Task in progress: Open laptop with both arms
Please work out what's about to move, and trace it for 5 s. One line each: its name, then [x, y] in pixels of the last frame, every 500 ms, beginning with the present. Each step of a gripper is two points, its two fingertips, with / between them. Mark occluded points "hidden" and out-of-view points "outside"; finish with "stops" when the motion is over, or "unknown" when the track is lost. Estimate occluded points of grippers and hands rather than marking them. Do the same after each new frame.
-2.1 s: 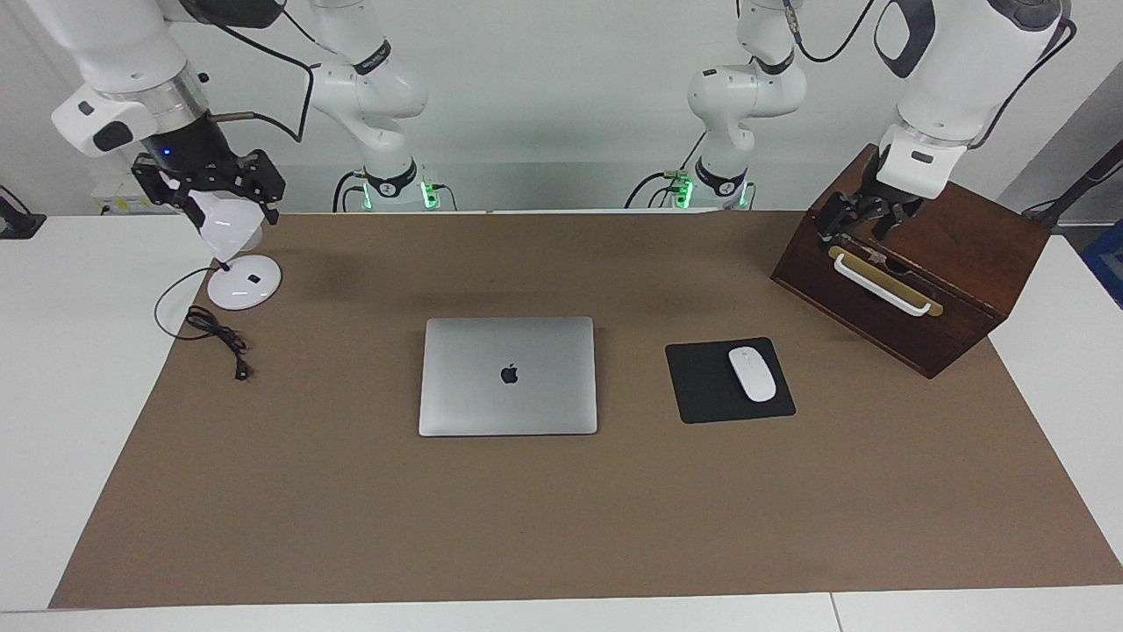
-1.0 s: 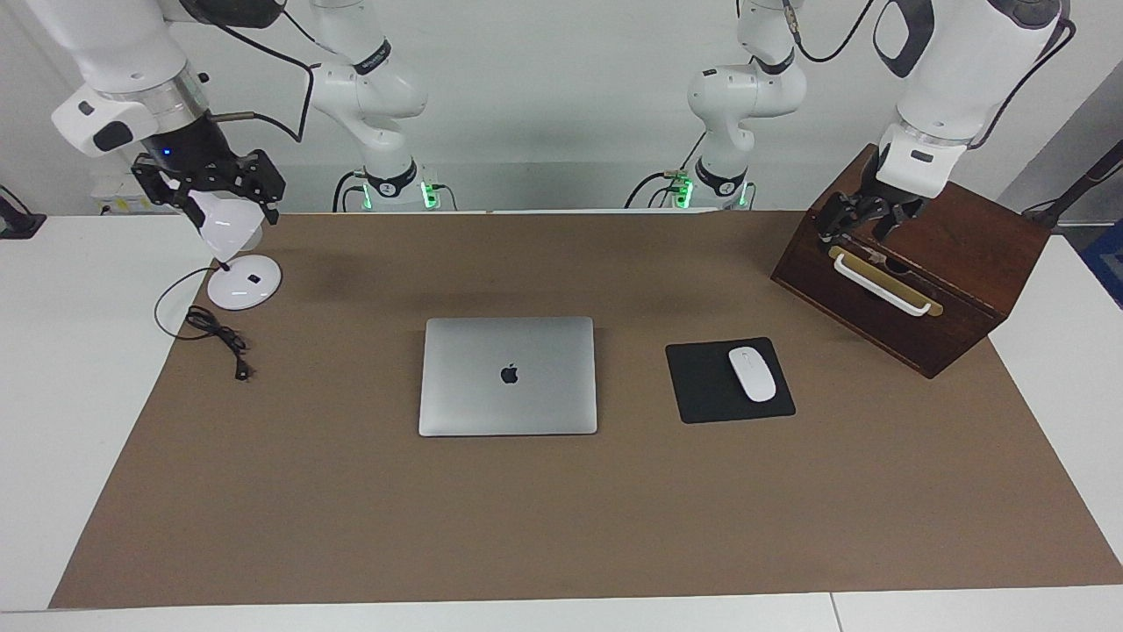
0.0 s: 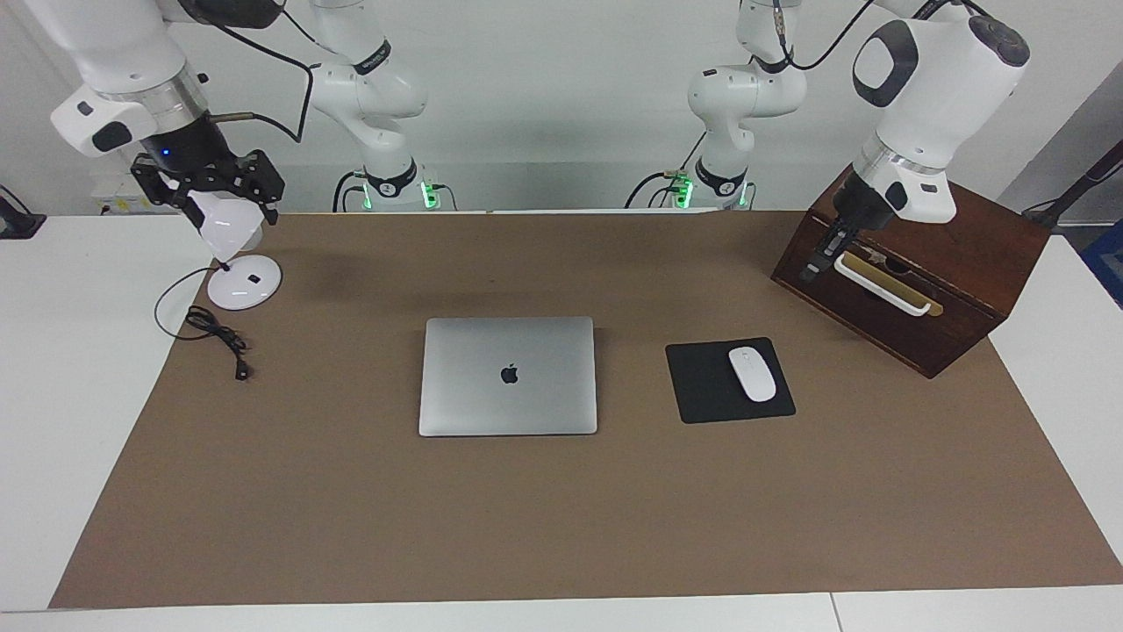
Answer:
robot's left gripper: [806, 278]/[806, 277] [771, 275]/[771, 274] [735, 283]/[734, 283] [718, 305]/[718, 305] [692, 314]/[692, 314] [652, 327]/[652, 327] [624, 334]/[624, 334] [609, 340]/[608, 340] [600, 342]/[600, 342] [589, 345]/[588, 345] [585, 346]/[585, 346]
robot's right gripper: [202, 221]/[271, 219] [202, 222]/[270, 220] [201, 238]/[270, 236] [264, 300]/[325, 296] [346, 336]/[395, 331] [411, 347]/[448, 344] [452, 338]/[481, 342] [476, 307]/[502, 314] [473, 295]/[498, 304] stops

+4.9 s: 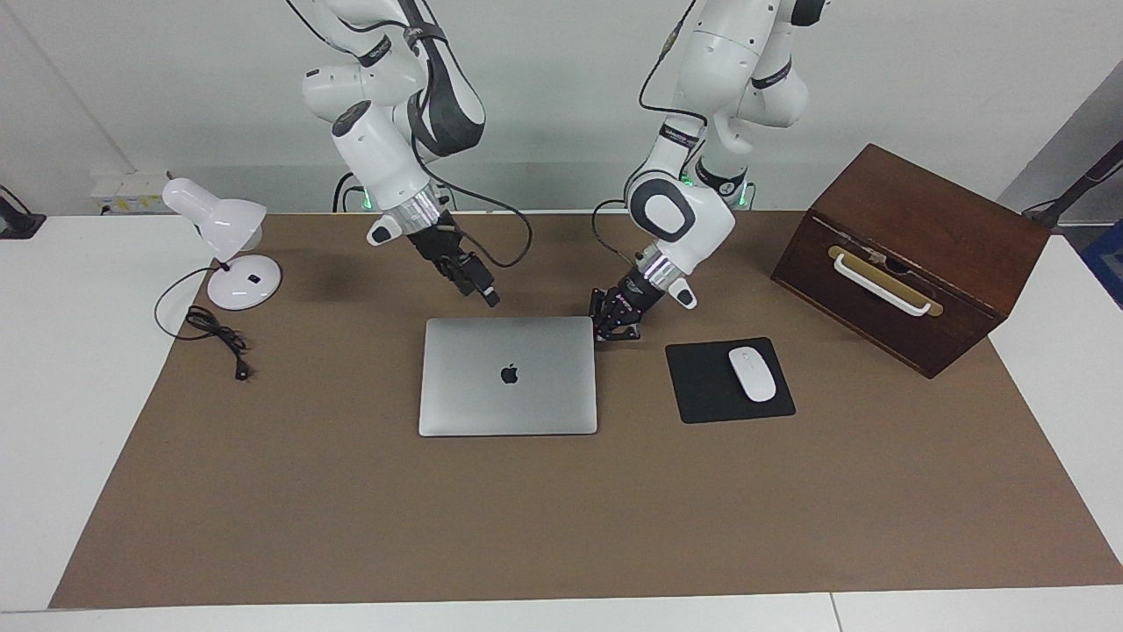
robot's right gripper: [470, 294]/[494, 304] [470, 295]/[493, 306] [479, 297]/[500, 311] [482, 301]/[503, 316] [478, 315]/[498, 332] [476, 326]/[496, 341] [482, 326]/[503, 340] [486, 327]/[507, 340] [492, 335]/[515, 346] [487, 343]/[510, 353] [471, 349]/[495, 358]

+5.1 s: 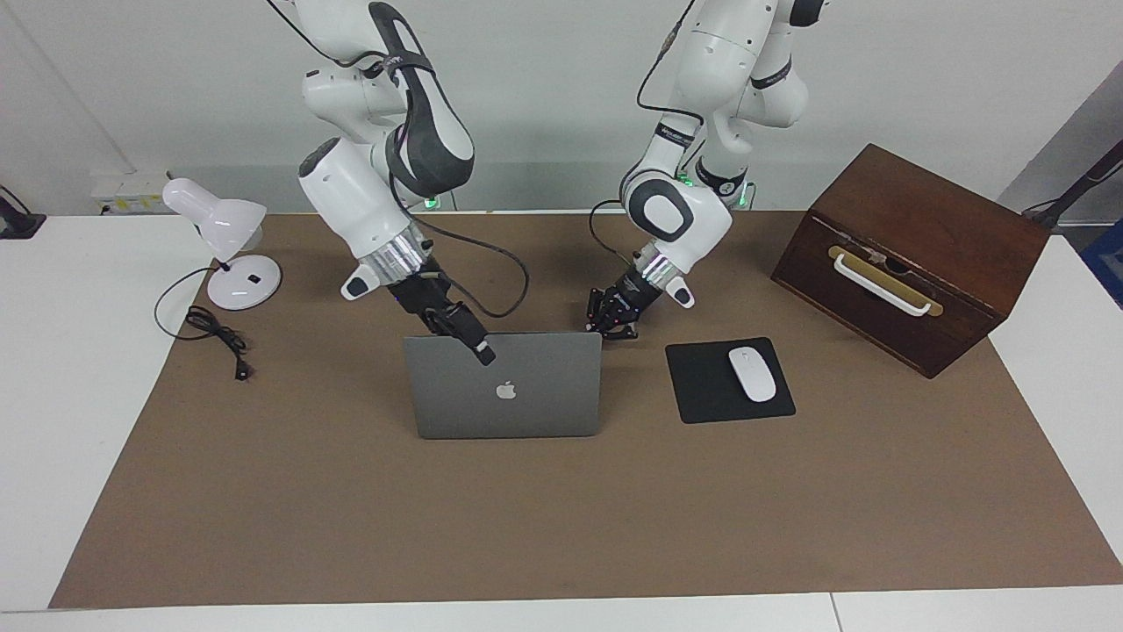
robot's left gripper: [584, 346]/[584, 346] [584, 346]/[584, 346] [584, 346]/[584, 346] [584, 346]/[584, 346] [584, 346]/[584, 346] [584, 346]/[584, 346] [584, 346]/[584, 346] [581, 348]/[581, 348] [608, 366]/[608, 366] [671, 390]/[671, 390] [734, 411]/[733, 411]
robot's right gripper: [463, 352]/[489, 361] [443, 364]/[472, 374] [427, 376]/[457, 385] [418, 387]/[448, 396] [407, 396]/[438, 405] [404, 400]/[435, 409] [413, 381]/[446, 390] [406, 350]/[439, 356] [373, 310]/[407, 312] [328, 271]/[371, 269] [258, 257]/[320, 252]

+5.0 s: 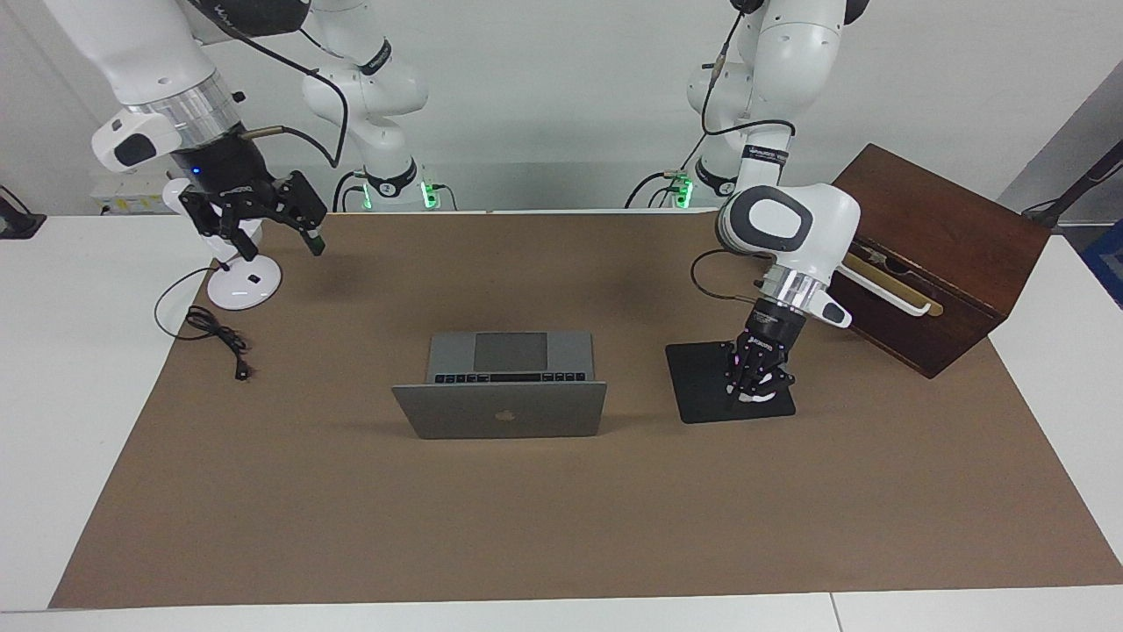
robot's left gripper: [734, 412]/[734, 412] [774, 429]/[774, 428] [821, 432]/[821, 432] [856, 424]/[856, 424] [880, 393]/[880, 393] [894, 340]/[894, 339] [910, 283]/[913, 279] [895, 305]/[922, 280] [882, 290]/[914, 266] [866, 251]/[908, 232] [860, 242]/[909, 229]
robot's right gripper: [256, 256]/[318, 251] [218, 241]/[287, 237] [220, 240]/[288, 236] [220, 239]/[287, 236] [222, 240]/[289, 237] stops

